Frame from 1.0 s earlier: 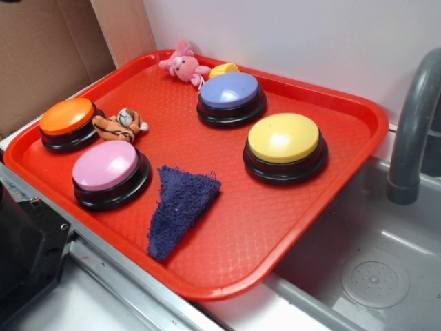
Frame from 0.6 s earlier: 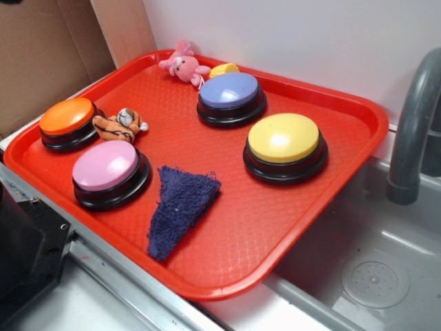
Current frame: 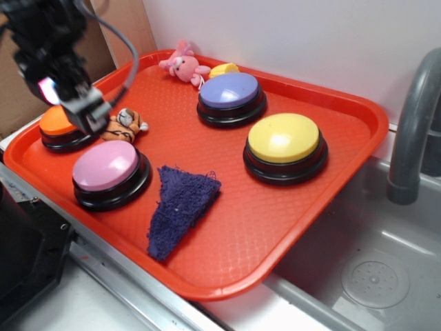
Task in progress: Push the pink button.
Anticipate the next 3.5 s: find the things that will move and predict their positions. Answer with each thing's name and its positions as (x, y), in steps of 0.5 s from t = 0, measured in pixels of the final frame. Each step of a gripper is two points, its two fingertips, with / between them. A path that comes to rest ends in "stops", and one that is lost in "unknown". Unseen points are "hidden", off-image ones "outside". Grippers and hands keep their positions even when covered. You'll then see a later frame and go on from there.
robot's right gripper: (58, 102)/(93, 123) (107, 135)/(138, 159) (104, 142)/(130, 167) (83, 102)/(114, 128) (77, 87)/(108, 113) (61, 74)/(92, 98) (55, 65)/(86, 87) (48, 61)/(80, 83)

